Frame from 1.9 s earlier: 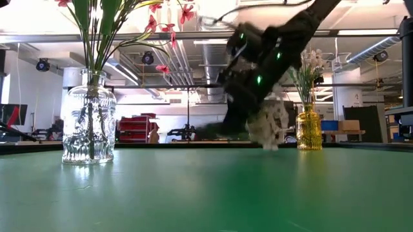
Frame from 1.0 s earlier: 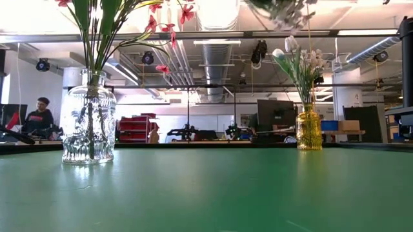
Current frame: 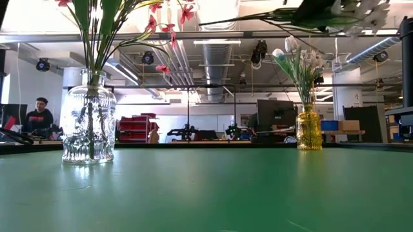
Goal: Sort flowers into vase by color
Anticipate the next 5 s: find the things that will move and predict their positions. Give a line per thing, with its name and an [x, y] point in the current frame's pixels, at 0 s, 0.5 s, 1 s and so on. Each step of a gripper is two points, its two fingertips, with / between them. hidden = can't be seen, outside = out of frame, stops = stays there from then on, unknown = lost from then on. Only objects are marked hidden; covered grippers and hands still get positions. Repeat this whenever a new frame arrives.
white blossom flower bunch: [326, 16] [338, 10] [348, 6] [344, 10] [343, 12] [341, 12] [337, 11] [334, 11] hidden hidden hidden
robot's right gripper: [294, 21]/[294, 22] [294, 17]/[294, 18] outside outside outside outside outside outside outside outside outside

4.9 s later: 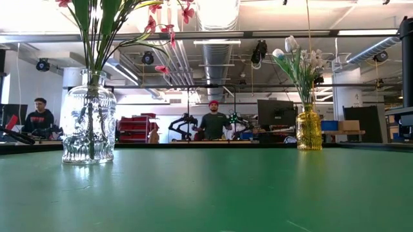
white blossom flower bunch: hidden hidden hidden hidden hidden hidden hidden [261, 15] [289, 22] [303, 26] [304, 28]
robot's right gripper: outside outside outside outside outside outside outside outside [281, 30]/[281, 30] [303, 52]/[303, 52] [304, 59]/[304, 59]

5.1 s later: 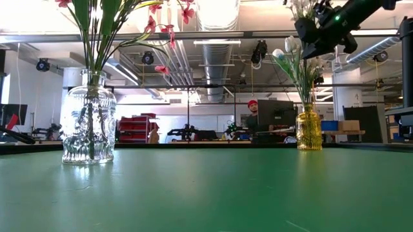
white blossom flower bunch: [305, 28] [307, 34] [307, 39] [307, 44] [307, 48] [308, 51] [307, 57] [303, 66] stops
robot's right gripper: [303, 59]/[303, 59] [305, 70]/[306, 70] [306, 73]/[307, 73] [304, 73]/[310, 74] [304, 67]/[310, 68] [310, 70]/[310, 70] [311, 77]/[311, 77] [307, 90]/[308, 90] [307, 94]/[307, 94] [308, 94]/[308, 94] [307, 96]/[312, 95]

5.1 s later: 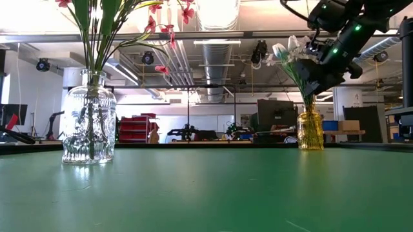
robot's left gripper: outside outside outside outside outside outside outside outside [40, 28]/[40, 28] [59, 34]/[59, 34] [78, 41]/[78, 41]
robot's right gripper: [308, 96]/[315, 96] [307, 88]/[317, 90] [312, 66]/[320, 72] [328, 35]/[332, 43] [340, 22]/[340, 34] [342, 1]/[338, 15] [342, 3]/[337, 17] [339, 13]/[335, 26] outside/[329, 14] [333, 6]/[321, 20] [332, 26]/[319, 39]

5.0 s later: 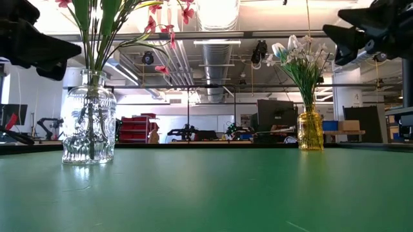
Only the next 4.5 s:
robot's left gripper: [78, 41]/[78, 41] [82, 42]/[82, 42] [89, 51]/[89, 51] stops

